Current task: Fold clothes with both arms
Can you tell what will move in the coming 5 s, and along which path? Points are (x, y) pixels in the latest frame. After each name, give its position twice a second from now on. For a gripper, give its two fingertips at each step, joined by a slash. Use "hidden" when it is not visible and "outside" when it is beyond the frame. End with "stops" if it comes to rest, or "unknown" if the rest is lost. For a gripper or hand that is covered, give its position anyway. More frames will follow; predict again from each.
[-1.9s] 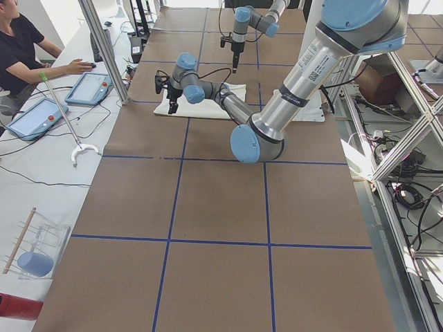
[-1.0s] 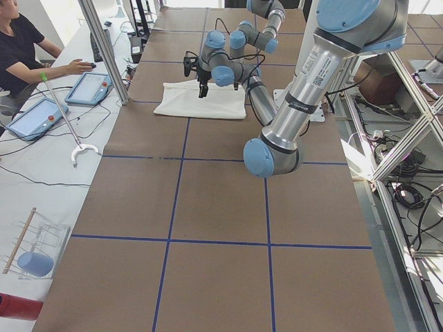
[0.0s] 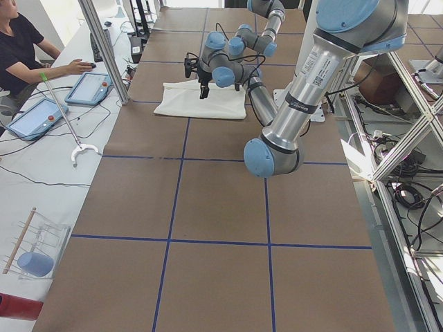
robot's left gripper: (201, 98)/(200, 83) (202, 98)/(201, 83) (204, 99)/(203, 84) (207, 99)/(205, 84) (207, 97)/(206, 83) (211, 99)/(209, 84) (239, 105)/(232, 93) (249, 116)/(241, 105) (246, 120)/(239, 110) (244, 119)/(239, 111) (242, 115)/(241, 114)
robot's right gripper: (238, 90)/(239, 79) (238, 89)/(239, 78) (238, 85)/(239, 73) (238, 82)/(239, 71) (231, 76)/(232, 65) (226, 73)/(226, 64) (227, 70)/(228, 62) stops

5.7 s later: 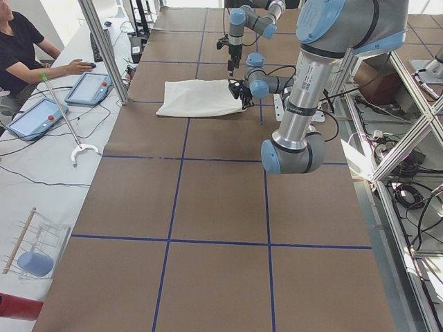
cream cloth garment: (203, 98) (203, 98) (203, 98) (203, 98) (203, 98) (203, 98) (203, 98) (204, 98) (206, 98) (209, 99) (212, 99)
robot's left gripper: (244, 109)/(243, 108) (244, 108)/(244, 107) (244, 108)/(244, 107) (244, 108)/(244, 107) (244, 108)/(243, 107) (244, 108)/(243, 107) (244, 108)/(243, 107) (244, 108)/(243, 107) (248, 104)/(247, 103) (261, 101)/(260, 101) (244, 92)/(244, 92)
robot's right gripper: (231, 76)/(236, 69) (236, 83)/(245, 77) (237, 89)/(245, 82) (240, 90)/(249, 83) (242, 90)/(250, 83) (242, 90)/(249, 84) (242, 89)/(246, 86) (243, 88)/(243, 88) (248, 84)/(248, 84) (259, 82)/(259, 82) (237, 76)/(237, 75)

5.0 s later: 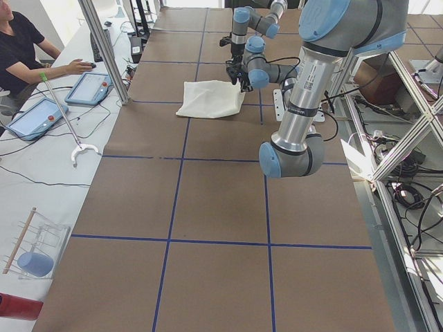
cream cloth garment: (213, 99) (205, 100) (201, 101) (200, 100) (200, 100) (201, 100) (201, 100) (202, 100) (203, 100) stops
robot's left gripper: (243, 92)/(243, 91) (205, 90)/(205, 89) (186, 100)/(185, 98) (180, 106)/(177, 91) (195, 108)/(190, 93) (212, 101)/(207, 86) (215, 98)/(209, 83) (213, 100)/(207, 86) (216, 106)/(210, 92) (219, 112)/(213, 99) (221, 113)/(215, 100)
robot's right gripper: (236, 76)/(236, 75) (204, 73)/(205, 73) (191, 83)/(192, 82) (181, 74)/(188, 70) (177, 62)/(186, 58) (177, 59)/(185, 56) stops

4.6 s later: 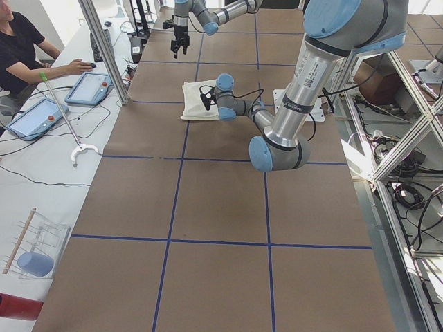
robot's left gripper: (220, 113)/(214, 99) (221, 113)/(215, 100) (223, 105)/(218, 91) (202, 114)/(201, 98) (170, 162)/(179, 147) (171, 209)/(185, 191) (179, 233)/(191, 212) (186, 239)/(196, 217) (187, 240)/(197, 218) (190, 241)/(196, 218) (191, 240)/(196, 217)
robot's right gripper: (176, 59)/(185, 55) (177, 58)/(185, 54) (179, 49)/(186, 46) (195, 30)/(198, 25) (214, 17)/(213, 11) (223, 7)/(222, 2) stops

